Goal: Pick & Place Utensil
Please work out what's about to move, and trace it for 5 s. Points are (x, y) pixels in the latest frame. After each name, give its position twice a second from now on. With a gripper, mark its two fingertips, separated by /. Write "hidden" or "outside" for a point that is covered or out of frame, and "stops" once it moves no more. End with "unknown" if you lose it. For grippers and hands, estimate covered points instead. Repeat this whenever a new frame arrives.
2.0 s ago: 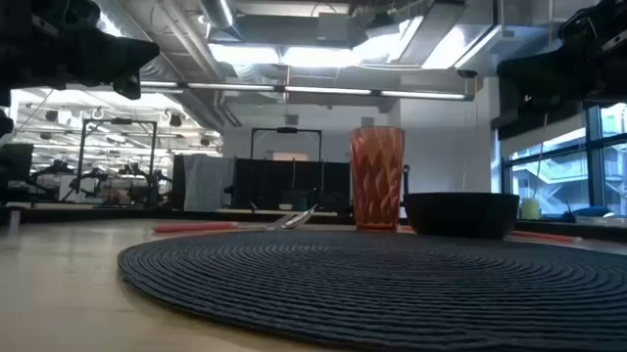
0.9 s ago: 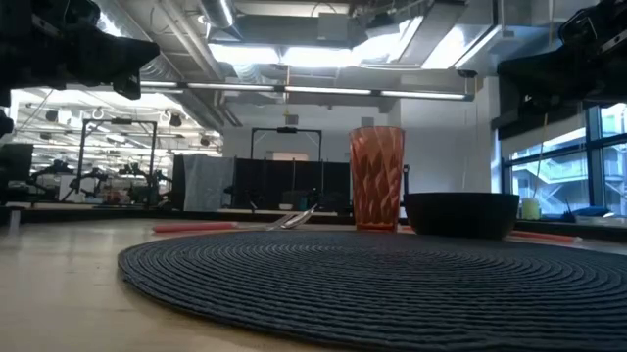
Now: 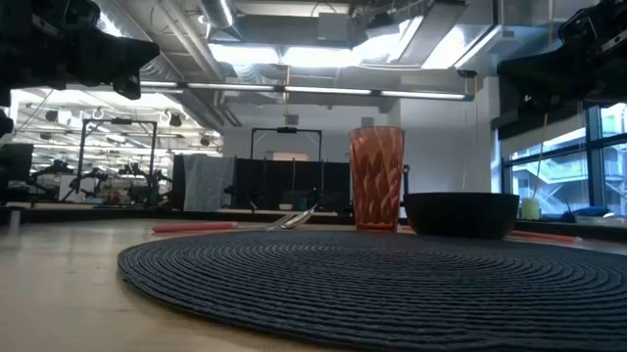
robot's left gripper: (159, 49)/(159, 49) (159, 49)/(159, 49) (159, 49)/(159, 49) (159, 49)/(159, 49) (159, 49)/(159, 49) (159, 49)/(159, 49) (159, 49)/(159, 49) (159, 49)/(159, 49) (159, 49)/(159, 49) (158, 28)/(158, 28) (174, 53)/(174, 53)

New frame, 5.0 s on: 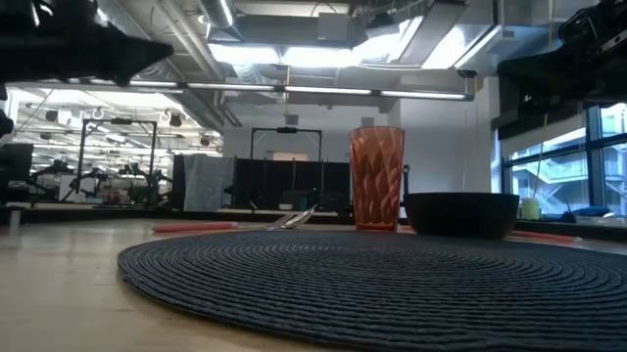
robot's left gripper: (174, 53)/(174, 53) (181, 66)/(181, 66) (181, 65)/(181, 65) (184, 76)/(184, 76) (186, 95)/(186, 95) (186, 88)/(186, 88) stops

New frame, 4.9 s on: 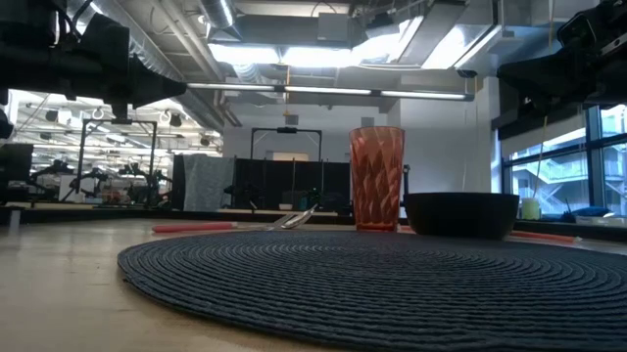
robot's right gripper: (505, 68)/(503, 70) (505, 68)/(503, 70) (505, 68)/(503, 70) (505, 68)/(503, 70) (508, 47)/(506, 49) (491, 60)/(489, 62) (481, 99)/(476, 106) (488, 147)/(472, 148) (480, 173)/(469, 170) (479, 198)/(468, 190) (475, 206)/(465, 199)

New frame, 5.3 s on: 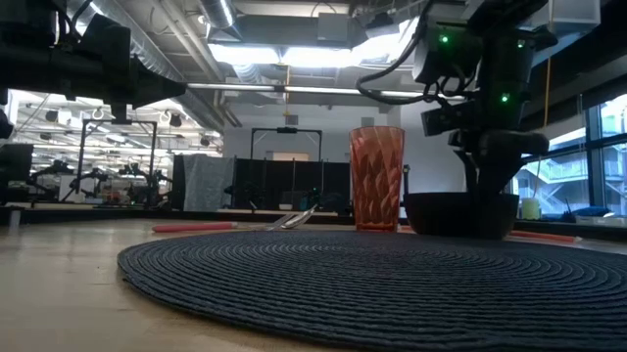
black bowl: (461, 215) (469, 209) (463, 159) (483, 77) (446, 128) (410, 179) (394, 206) stops
robot's right gripper: (473, 205)/(468, 200) (479, 204)/(478, 203) (473, 142)/(473, 142) (501, 42)/(500, 42) (451, 93)/(450, 94) (442, 152)/(441, 153) (449, 175)/(440, 176) (461, 114)/(435, 123) outside outside (476, 49)/(476, 49)

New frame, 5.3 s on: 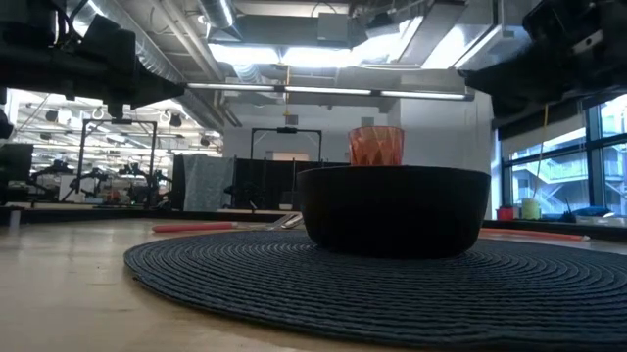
robot's right gripper: (470, 70)/(469, 71) (470, 58)/(469, 58) (466, 77)/(465, 77) (465, 82)/(464, 82) (467, 90)/(465, 91) (467, 91)/(465, 93) (467, 91)/(465, 93) (468, 97)/(466, 98) stops

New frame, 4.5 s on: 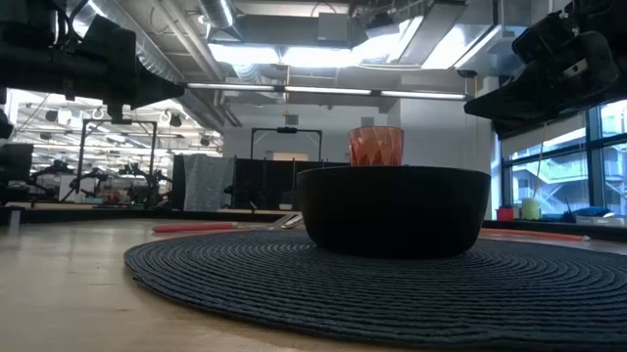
orange textured cup: (376, 178) (376, 178) (376, 178) (376, 178) (376, 178) (376, 178) (376, 178) (376, 178) (377, 177) (403, 167) (436, 154)
robot's right gripper: (468, 99)/(467, 100) (468, 99)/(467, 101) (468, 99)/(467, 101) (459, 104)/(459, 105) (436, 64)/(436, 64) (399, 84)/(395, 82) (392, 108)/(388, 103) (387, 126)/(382, 121) (383, 145)/(380, 143) (379, 116)/(379, 116) (451, 73)/(451, 74)

